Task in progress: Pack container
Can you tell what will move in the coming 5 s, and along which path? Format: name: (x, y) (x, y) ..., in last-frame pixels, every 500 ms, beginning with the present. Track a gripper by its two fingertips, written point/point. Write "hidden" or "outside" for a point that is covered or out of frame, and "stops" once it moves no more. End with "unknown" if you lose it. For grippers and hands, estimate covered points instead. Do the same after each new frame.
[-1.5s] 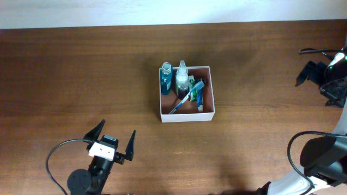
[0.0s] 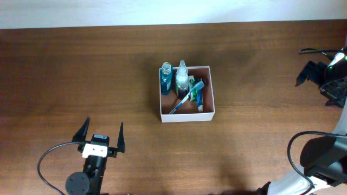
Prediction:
robot's right gripper: (297, 85)/(323, 102) (297, 85)/(323, 102) (297, 85)/(323, 102) (297, 85)/(323, 102) (303, 84)/(336, 102) (300, 116)/(340, 129) (285, 124)/(321, 129) (250, 119)/(279, 115) (241, 119)/(271, 110) stops

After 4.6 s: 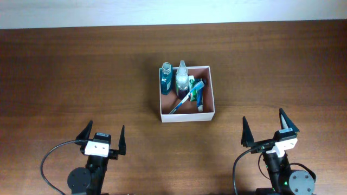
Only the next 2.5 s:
robot's right gripper: (245, 117)/(277, 110) (242, 118)/(272, 111) (242, 119)/(272, 113) (241, 121)/(269, 116) stops

